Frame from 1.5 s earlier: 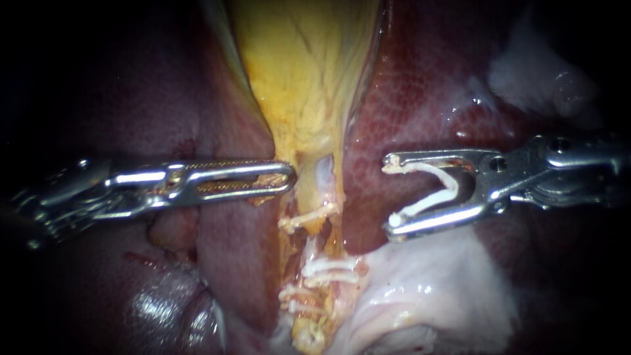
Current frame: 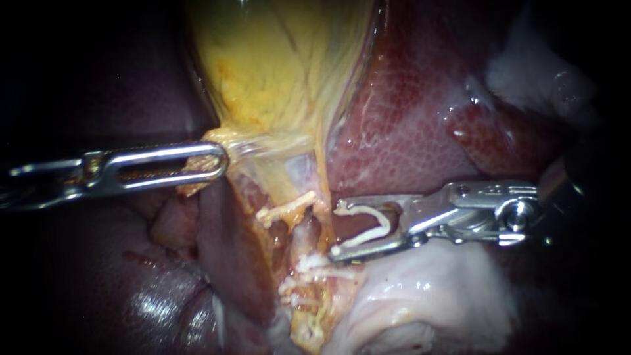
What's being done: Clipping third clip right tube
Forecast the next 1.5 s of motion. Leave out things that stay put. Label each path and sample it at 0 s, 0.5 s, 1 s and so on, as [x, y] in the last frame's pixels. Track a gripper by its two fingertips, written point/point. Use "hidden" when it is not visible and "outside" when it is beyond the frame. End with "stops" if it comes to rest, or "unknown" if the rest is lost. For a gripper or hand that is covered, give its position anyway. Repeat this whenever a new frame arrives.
white surgical clip: [362, 226] [344, 227] [331, 250] [328, 270]
left gripper: [225, 155]/[226, 162] [225, 155]/[226, 162] [226, 148]/[227, 155] [228, 138]/[229, 145]
right gripper: [336, 205]/[332, 254] [327, 204]/[315, 254] [317, 228]/[303, 278] [314, 252]/[301, 300]

